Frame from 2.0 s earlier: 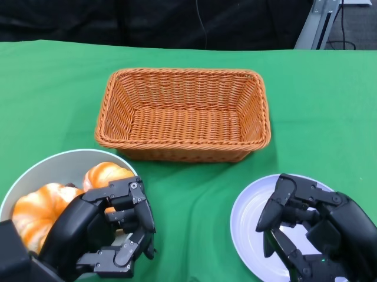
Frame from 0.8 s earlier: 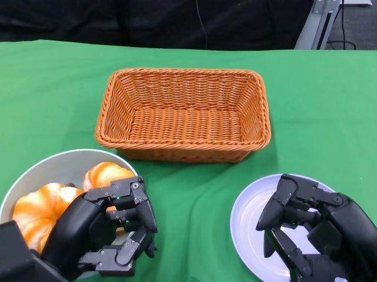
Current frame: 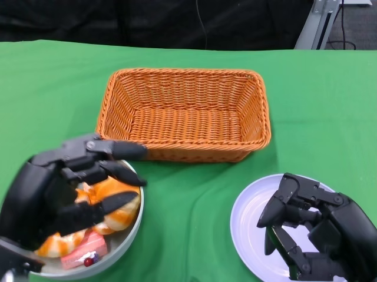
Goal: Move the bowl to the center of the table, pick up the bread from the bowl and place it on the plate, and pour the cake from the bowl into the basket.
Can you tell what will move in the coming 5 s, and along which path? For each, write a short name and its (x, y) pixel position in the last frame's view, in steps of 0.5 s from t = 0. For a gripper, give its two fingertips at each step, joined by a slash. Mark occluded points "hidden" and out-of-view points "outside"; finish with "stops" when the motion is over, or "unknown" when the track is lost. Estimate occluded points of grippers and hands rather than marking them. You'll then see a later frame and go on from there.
grey bowl: (71, 215) (71, 215) (71, 215) (71, 215) (71, 215) (71, 215) (75, 215) (96, 216) (109, 216) (121, 218) (133, 220)
orange striped ring bread: (51, 220) (51, 220) (51, 220) (51, 220) (51, 220) (51, 220) (55, 220) (72, 221) (84, 222) (97, 226) (110, 231)
orange striped ring bread: (111, 199) (111, 199) (111, 199) (111, 199) (111, 199) (111, 199) (114, 199) (133, 199) (145, 200) (155, 200) (164, 200)
pink cake slice with berries: (83, 251) (83, 251) (83, 251) (83, 251) (83, 251) (83, 251) (87, 251) (104, 252) (116, 253) (130, 255) (145, 257)
chocolate cake slice: hidden (65, 203) (65, 203) (65, 203) (65, 203) (65, 203) (68, 203) (83, 203) (94, 203) (105, 207) (115, 211)
left gripper: (137, 194)/(147, 152) (50, 147)/(48, 98) (17, 150)/(6, 102) (7, 160)/(0, 135) (14, 169)/(0, 147) (22, 175)/(2, 157) (33, 176)/(14, 155) (48, 179)/(32, 156) (60, 182)/(47, 156) (70, 188)/(59, 163) (81, 196)/(72, 172)
right gripper: (269, 226)/(258, 226) (269, 225)/(257, 226) (268, 225)/(256, 226) (267, 225)/(255, 226) (266, 225)/(254, 226) (265, 224)/(253, 225) (265, 224)/(252, 225) (264, 223)/(251, 224) (263, 223)/(250, 224) (261, 224)/(248, 225) (259, 225)/(246, 226)

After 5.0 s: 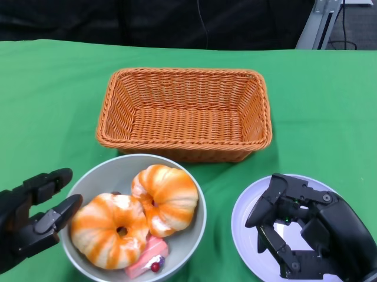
grey bowl: (133, 220) (146, 221) (159, 221) stops
orange striped ring bread: (110, 231) (122, 233) (134, 235) stops
orange striped ring bread: (164, 200) (175, 200) (185, 200) stops
pink cake slice with berries: (145, 257) (158, 257) (171, 257) (174, 257) (175, 257) (175, 257) (175, 257) (175, 257) (175, 257) hidden hidden
chocolate cake slice: (115, 211) (126, 213) (136, 214) (139, 215) (139, 215) (139, 215) (139, 215) (139, 215) hidden (139, 215) (139, 215)
left gripper: (81, 196)/(72, 172) (93, 200)/(85, 176) (105, 204)/(98, 180) (100, 195)/(90, 164) (87, 175)/(77, 131) (85, 168)/(89, 145) (85, 167)/(98, 162) (89, 165)/(99, 161) (96, 165)/(96, 157) (82, 160)/(87, 155) (79, 159)/(86, 154)
right gripper: (259, 225)/(246, 226) (258, 226)/(244, 227) (256, 226)/(242, 227) (256, 226)/(242, 227) (256, 230)/(241, 223) (256, 242)/(233, 213) (227, 250)/(192, 197) (190, 256)/(149, 195) (154, 274)/(113, 205) (146, 281)/(100, 219) (140, 280)/(102, 214)

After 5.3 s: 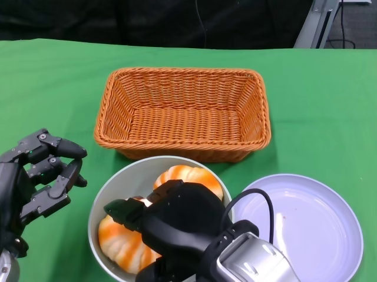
grey bowl: (161, 221) (161, 222) (161, 223) (156, 221) (152, 218) (156, 222) (155, 221) (155, 220) (157, 223) stops
orange striped ring bread: (137, 236) (137, 236) (137, 237) (135, 232) (133, 228) (135, 231) (133, 228) (134, 225) (133, 221) (131, 213) (128, 208)
left gripper: (80, 159)/(87, 154) (80, 158)/(85, 153) (79, 158)/(83, 152) (78, 158)/(83, 153) (77, 159)/(83, 155) (75, 161)/(83, 157) (74, 161)/(83, 157) (75, 163)/(84, 159) (77, 165)/(85, 161) (81, 166)/(86, 161) (83, 166)/(86, 159)
right gripper: (136, 279)/(104, 209) (140, 279)/(109, 212) (144, 278)/(114, 215) (141, 272)/(113, 210) (138, 266)/(112, 207) (140, 260)/(113, 209) (137, 255)/(112, 205) (137, 250)/(112, 201) (136, 245)/(114, 198) (141, 233)/(115, 195) (141, 228)/(115, 190)

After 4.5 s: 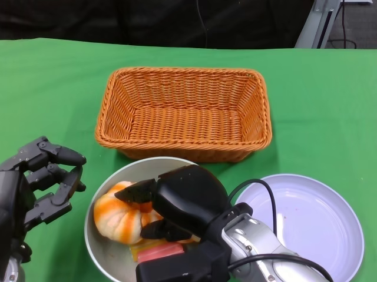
orange striped ring bread: (131, 213) (128, 208) (129, 206) (146, 207) (151, 199) (154, 192) (168, 192) (167, 203) (151, 217) (139, 229) (139, 229)
left gripper: (81, 166)/(86, 161) (83, 166)/(86, 159) (85, 166)/(86, 158) (82, 166)/(85, 160) (79, 164)/(84, 159) (76, 165)/(85, 161) (74, 165)/(84, 161) (73, 164)/(84, 160) (74, 164)/(85, 160) (75, 164)/(85, 159) (83, 164)/(89, 158)
right gripper: (141, 233)/(115, 195) (141, 228)/(115, 190) (146, 225)/(119, 187) (166, 225)/(139, 188) (174, 217)/(146, 180) (181, 209)/(154, 173) (200, 209)/(173, 177) (210, 210)/(186, 188) (211, 212)/(189, 201) (204, 223)/(179, 206) (182, 244)/(150, 210)

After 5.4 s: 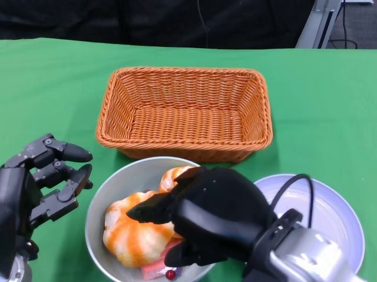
pink cake slice with berries: (163, 260) (163, 260) (162, 260) (161, 260) (160, 261) (160, 261) (166, 261) (162, 261) (151, 259) stops
left gripper: (90, 164)/(92, 157) (94, 164)/(96, 157) (96, 164)/(99, 158) (95, 164)/(100, 158) (92, 164)/(100, 158) (90, 164)/(100, 159) (91, 164)/(101, 160) (91, 165)/(101, 160) stops
right gripper: (165, 260)/(126, 214) (157, 262)/(124, 221) (154, 264)/(126, 228) (153, 262)/(127, 230) (154, 258)/(128, 230) (156, 254)/(131, 230) (163, 250)/(140, 234) (164, 262)/(140, 232) (156, 266)/(129, 230) (154, 260)/(130, 228) (152, 258)/(129, 223)

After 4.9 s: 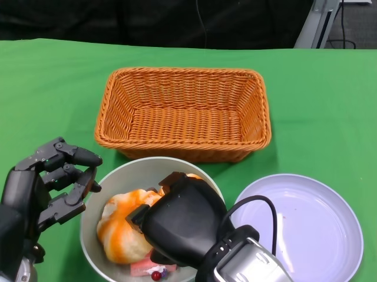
grey bowl: (154, 223) (154, 223) (155, 223) (157, 222) (160, 221) stops
orange striped ring bread: (134, 226) (134, 226) (135, 226) (136, 227) (139, 229) (142, 230) (140, 227) (140, 222) (139, 217) (145, 202) (175, 175)
pink cake slice with berries: (153, 259) (153, 259) (156, 259) (160, 259) (165, 258) stops
left gripper: (94, 166)/(103, 162) (95, 166)/(103, 162) (99, 168)/(104, 162) (103, 170)/(105, 162) (102, 170)/(107, 163) (101, 170)/(108, 163) (98, 169)/(107, 163) stops
right gripper: (151, 257)/(128, 222) (156, 264)/(131, 224) (159, 261)/(133, 222) (162, 258)/(135, 220) (167, 254)/(136, 221) (168, 250)/(136, 220) (159, 246)/(134, 211) (161, 241)/(135, 204) (164, 235)/(136, 196) (173, 220)/(143, 179) (207, 197)/(176, 154)

